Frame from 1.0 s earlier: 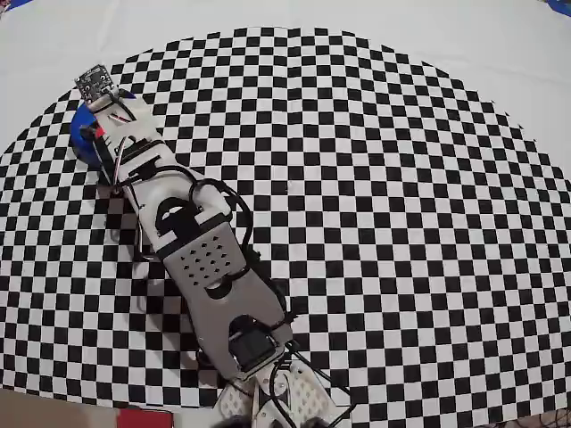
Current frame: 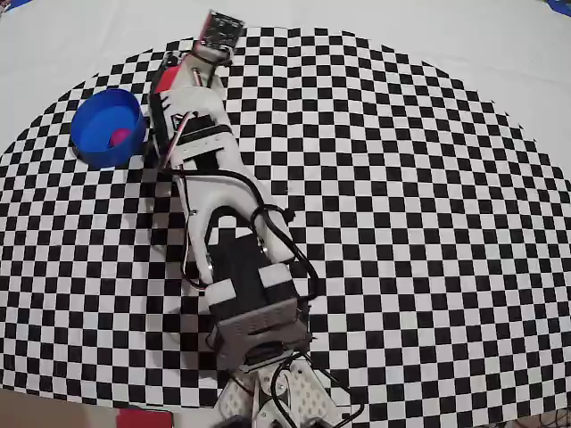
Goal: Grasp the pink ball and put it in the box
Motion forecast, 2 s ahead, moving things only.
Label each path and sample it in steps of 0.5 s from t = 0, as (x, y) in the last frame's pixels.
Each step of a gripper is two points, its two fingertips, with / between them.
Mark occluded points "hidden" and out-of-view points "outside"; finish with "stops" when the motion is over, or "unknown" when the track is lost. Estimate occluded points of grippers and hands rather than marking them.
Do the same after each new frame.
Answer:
gripper: (178, 25)/(177, 25) (275, 43)/(275, 43) (272, 113)/(272, 113) (266, 166)/(266, 166) (262, 190)/(262, 189)

